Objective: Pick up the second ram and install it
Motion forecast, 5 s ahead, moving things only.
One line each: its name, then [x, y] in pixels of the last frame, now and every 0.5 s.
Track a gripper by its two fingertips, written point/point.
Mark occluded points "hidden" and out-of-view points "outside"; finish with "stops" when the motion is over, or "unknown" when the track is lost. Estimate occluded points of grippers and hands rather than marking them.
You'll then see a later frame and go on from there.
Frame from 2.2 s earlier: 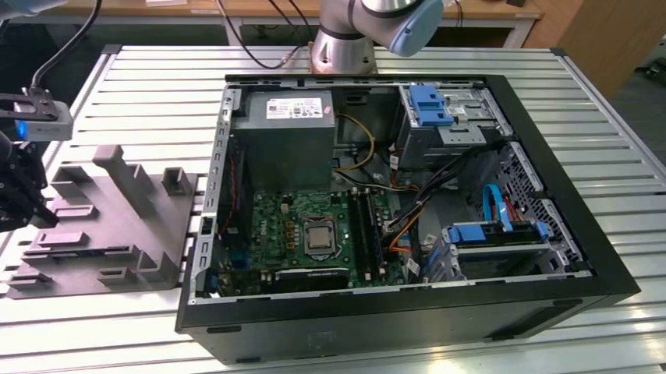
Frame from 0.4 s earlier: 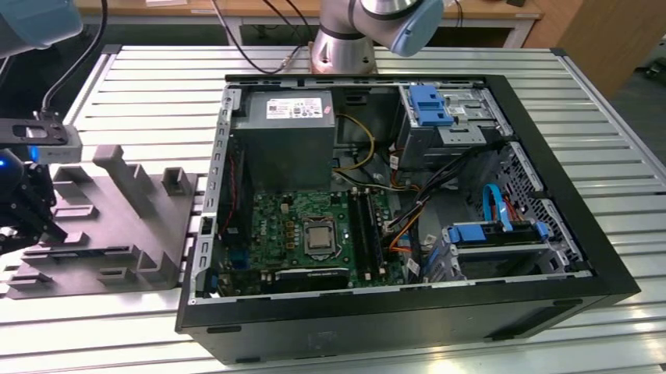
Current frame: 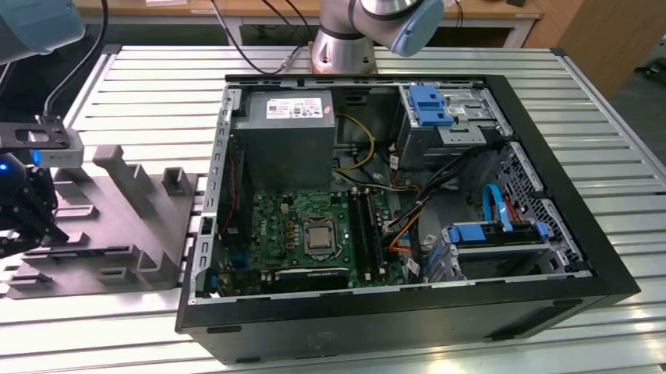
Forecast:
gripper: [68, 252]/[68, 252] [71, 254]/[71, 254] [73, 255]/[73, 255] [74, 256]/[74, 256] [74, 256]/[74, 256] [74, 255]/[74, 256] [77, 249]/[72, 263] [79, 250]/[74, 264] [81, 252]/[76, 265] stops

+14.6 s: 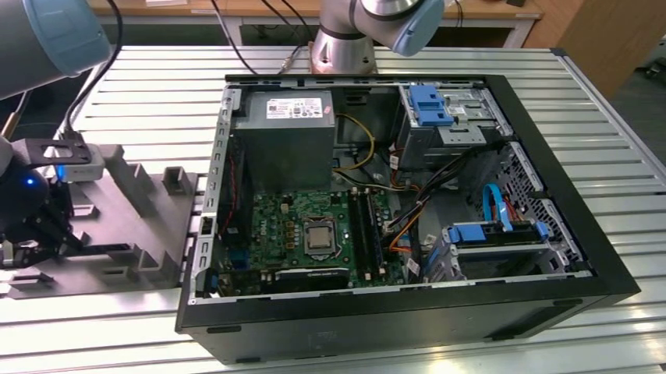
RAM stick: [77, 251] [76, 251] [76, 250] [75, 249] [72, 246] [66, 239] [58, 232] [50, 224] [40, 214] [29, 204] [17, 193]
gripper: [83, 257]/[82, 259] [82, 256]/[81, 258] [81, 256]/[81, 257] [80, 256]/[80, 257] [76, 252]/[75, 253] [68, 246]/[68, 247] [60, 240]/[59, 241] [50, 232]/[49, 233] [39, 223]/[38, 225] [27, 214]/[26, 215] [14, 203]/[13, 205]

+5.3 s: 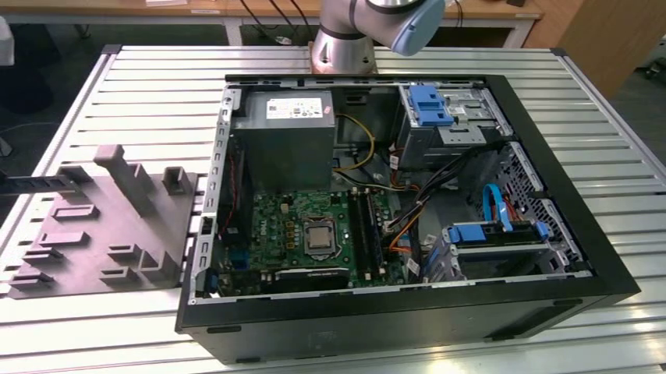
RAM stick: [9, 186] [3, 173] [0, 160] [0, 145] [0, 143] [0, 143] [1, 143] [2, 142] [26, 142] [50, 141] [73, 141]
gripper: [5, 197]/[4, 198] outside outside outside outside outside outside outside [21, 154]/[20, 156] [46, 153]/[46, 154] [72, 152]/[71, 153]

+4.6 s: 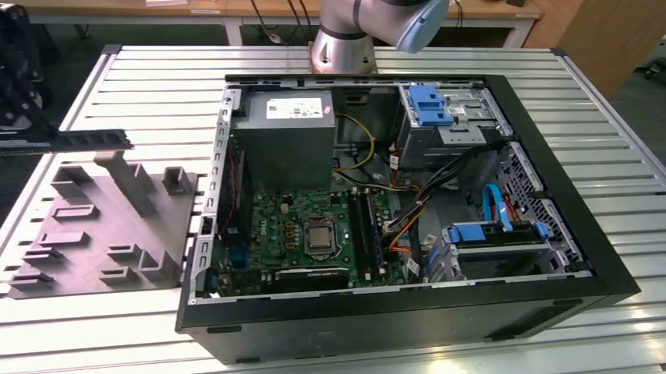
RAM stick: [54, 141] [78, 141] [101, 140] [126, 139] [151, 139] [176, 138] [201, 137] [225, 136] [249, 136] [272, 135] [291, 135]
gripper: [51, 153]/[51, 154] [77, 152]/[76, 153] [102, 150]/[101, 152] [127, 149]/[126, 151] [152, 148]/[151, 150] [175, 147]/[175, 149] [199, 146]/[199, 148] [223, 145]/[223, 147] [247, 144]/[247, 146] [269, 143]/[269, 145] [289, 143]/[289, 144]

